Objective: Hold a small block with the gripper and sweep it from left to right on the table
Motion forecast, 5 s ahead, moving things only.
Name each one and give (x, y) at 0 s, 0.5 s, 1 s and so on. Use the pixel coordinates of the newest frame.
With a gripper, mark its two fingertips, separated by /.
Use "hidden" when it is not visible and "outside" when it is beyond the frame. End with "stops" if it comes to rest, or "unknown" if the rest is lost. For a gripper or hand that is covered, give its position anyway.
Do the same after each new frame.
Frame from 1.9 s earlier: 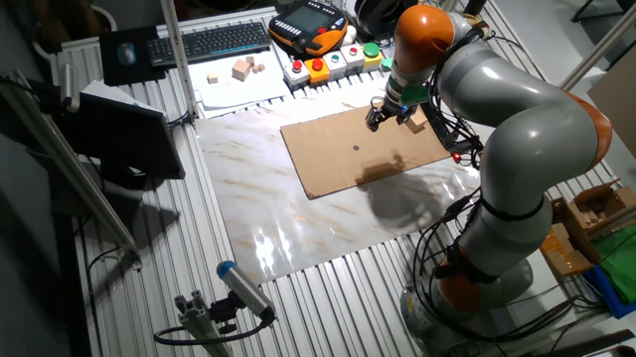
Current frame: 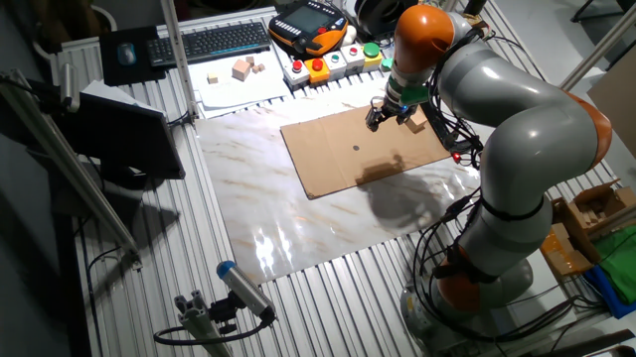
gripper: (372, 128)/(397, 122) (372, 128)/(397, 122) (372, 128)/(397, 122) (376, 129)/(392, 123) (383, 127)/(387, 125) (390, 125)/(390, 125) (395, 124)/(395, 124) (399, 126)/(399, 126) (405, 127)/(405, 127) stops

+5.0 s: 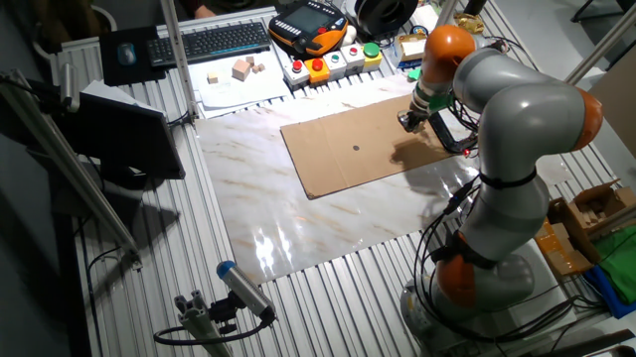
gripper: (406, 128)/(406, 128) (406, 128)/(406, 128) (406, 128)/(406, 128) (408, 126)/(408, 126) (409, 123)/(409, 123) (411, 120)/(411, 120) (414, 118)/(414, 118) (414, 117)/(414, 117) (414, 115)/(414, 115) (413, 116)/(418, 114) (410, 117)/(423, 111)

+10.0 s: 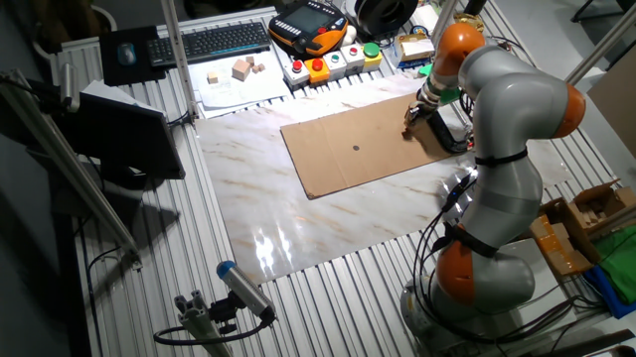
small wooden block: (415, 122) (414, 123) (413, 123) (412, 124) (411, 124) (410, 124) (407, 125) (405, 126) (402, 127) stops
gripper: (407, 123)/(418, 118) (406, 123)/(417, 118) (405, 123)/(417, 119) (404, 123)/(416, 119) (402, 124)/(414, 120) (400, 124)/(413, 120) (399, 125)/(411, 121) (397, 125)/(409, 121) stops

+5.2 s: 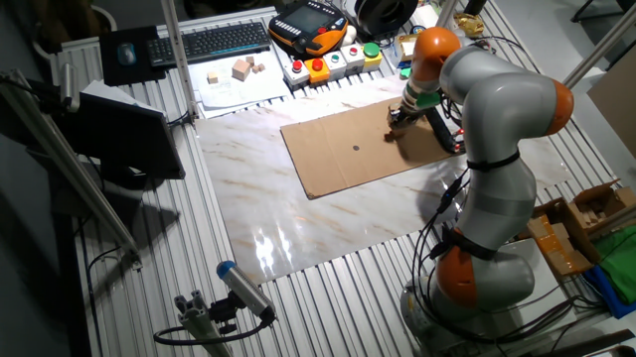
small wooden block: (399, 128) (397, 128) (396, 129) (394, 129) (393, 130) (391, 130) (390, 131) stops
gripper: (391, 126)/(404, 123) (390, 127)/(403, 124) (388, 128)/(401, 125) (386, 128)/(399, 125) (385, 129)/(398, 126) (384, 129)/(397, 126) (383, 130)/(396, 126) stops

